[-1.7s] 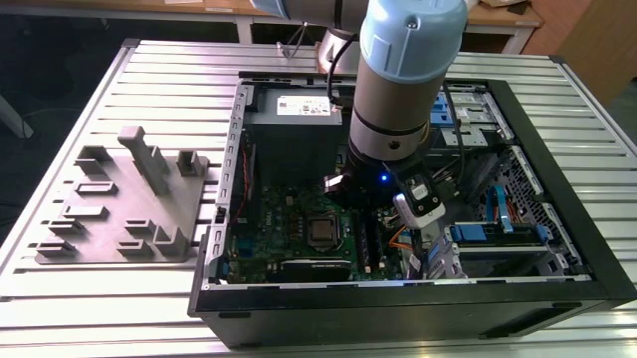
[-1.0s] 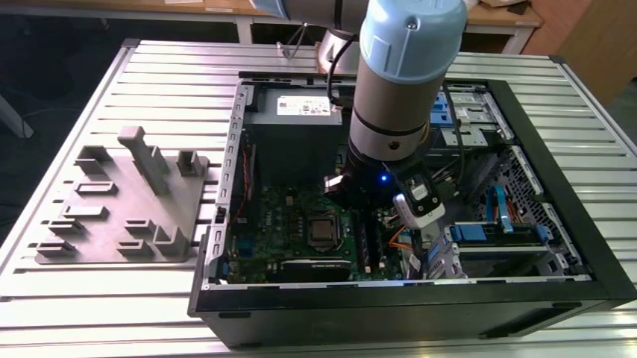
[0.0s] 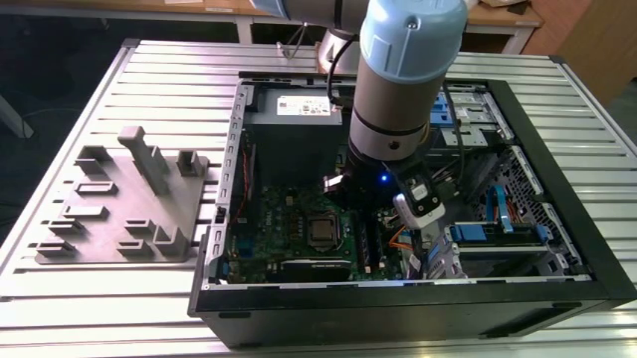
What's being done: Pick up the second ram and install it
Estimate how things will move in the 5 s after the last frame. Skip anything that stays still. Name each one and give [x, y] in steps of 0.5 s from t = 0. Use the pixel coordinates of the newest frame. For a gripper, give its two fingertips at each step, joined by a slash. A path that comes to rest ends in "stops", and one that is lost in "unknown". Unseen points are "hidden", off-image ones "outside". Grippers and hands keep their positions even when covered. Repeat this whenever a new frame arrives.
gripper: [367, 222]/[363, 222] [368, 217]/[364, 217] [370, 212]/[366, 212] [370, 210]/[366, 211] [370, 210]/[367, 211] [368, 210]/[368, 210] [368, 210]/[368, 210] [369, 210]/[369, 210] [368, 209]/[368, 209] [367, 204]/[367, 204] [366, 198]/[366, 198]

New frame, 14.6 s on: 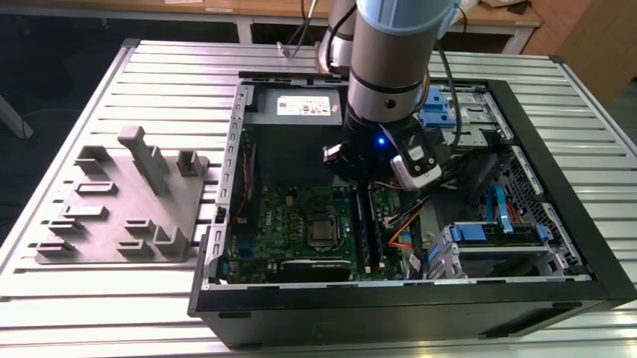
gripper: [363, 194]/[363, 194] [364, 202]/[364, 202] [366, 211]/[366, 211] [367, 220]/[367, 220] [368, 228]/[368, 228] [369, 236]/[369, 236] [369, 237]/[369, 237] stops

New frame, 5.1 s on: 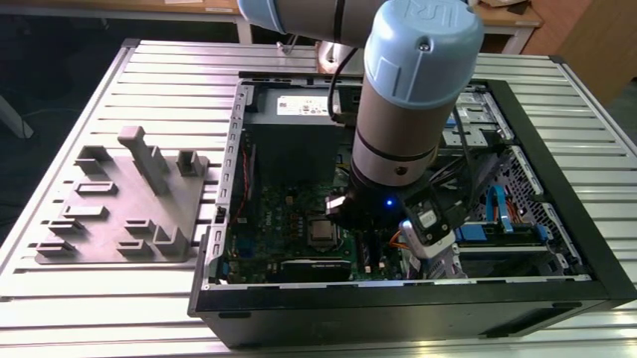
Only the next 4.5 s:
gripper: [368, 242]/[368, 242] [368, 242]/[368, 242] [368, 242]/[368, 242] [368, 242]/[368, 242] [369, 240]/[369, 240] [370, 236]/[370, 236] [370, 236]/[370, 236] [370, 234]/[370, 234] [368, 228]/[368, 228] [367, 222]/[367, 222]

